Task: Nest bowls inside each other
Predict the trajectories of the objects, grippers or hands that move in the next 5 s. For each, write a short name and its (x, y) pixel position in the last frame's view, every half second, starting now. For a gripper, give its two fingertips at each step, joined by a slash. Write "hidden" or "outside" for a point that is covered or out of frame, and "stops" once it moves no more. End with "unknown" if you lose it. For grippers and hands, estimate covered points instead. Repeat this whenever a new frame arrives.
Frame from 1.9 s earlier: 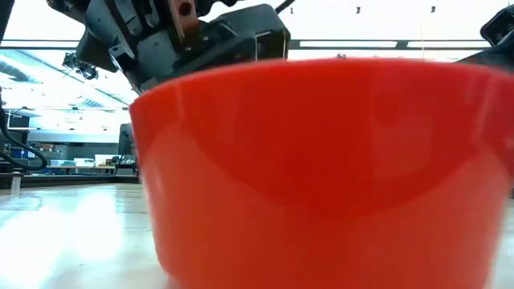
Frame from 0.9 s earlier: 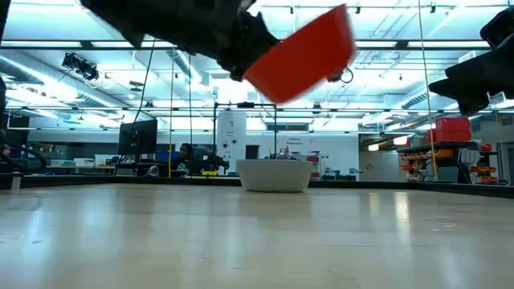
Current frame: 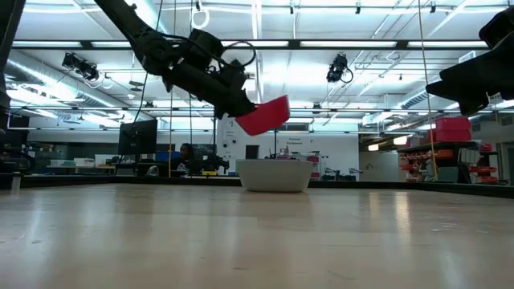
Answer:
red bowl: (264, 116) (268, 143) (266, 152) (266, 153) (267, 161) (268, 166) stops
robot's left gripper: (264, 116)/(264, 116) (269, 144)/(269, 144) (263, 150)/(263, 150) (263, 151)/(263, 150) (263, 149)/(267, 147) (252, 152)/(259, 151) (267, 140)/(271, 136) (252, 43)/(249, 33) (163, 55)/(148, 39) (120, 72)/(94, 54) (116, 85)/(92, 71)
robot's right gripper: (444, 80)/(430, 92) (444, 80)/(430, 92) (444, 80)/(430, 92) (444, 79)/(430, 93) (444, 79)/(430, 93) (444, 79)/(430, 93) (444, 79)/(430, 92) (446, 71)/(433, 82) (462, 64)/(443, 75) outside/(488, 20) outside/(472, 15)

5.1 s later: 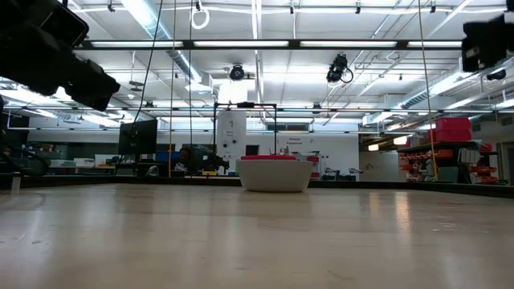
robot's left gripper: (118, 86)/(96, 73) (138, 87)/(127, 77) (146, 82)/(141, 73) (125, 71)/(112, 58) (109, 66)/(90, 51) (106, 67)/(86, 52) (109, 70)/(91, 55) (116, 76)/(103, 63) (115, 76)/(102, 63) (113, 75)/(98, 61) (115, 71)/(100, 58)
robot's right gripper: outside/(472, 30) outside outside outside outside outside/(473, 62) (421, 72)/(405, 77) (436, 57)/(414, 66) (408, 75)/(398, 81) (413, 77)/(400, 84) (414, 77)/(399, 84)

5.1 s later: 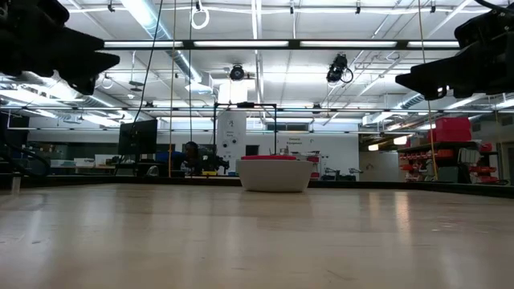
robot's left gripper: (119, 64)/(104, 50) (114, 99)/(96, 83) (121, 78)/(108, 65) (114, 62)/(94, 44) (128, 72)/(114, 57) (136, 75)/(124, 62) (135, 79)/(124, 67) (137, 98)/(127, 86) (133, 64)/(119, 51) (134, 74)/(122, 62) (134, 73)/(122, 61)

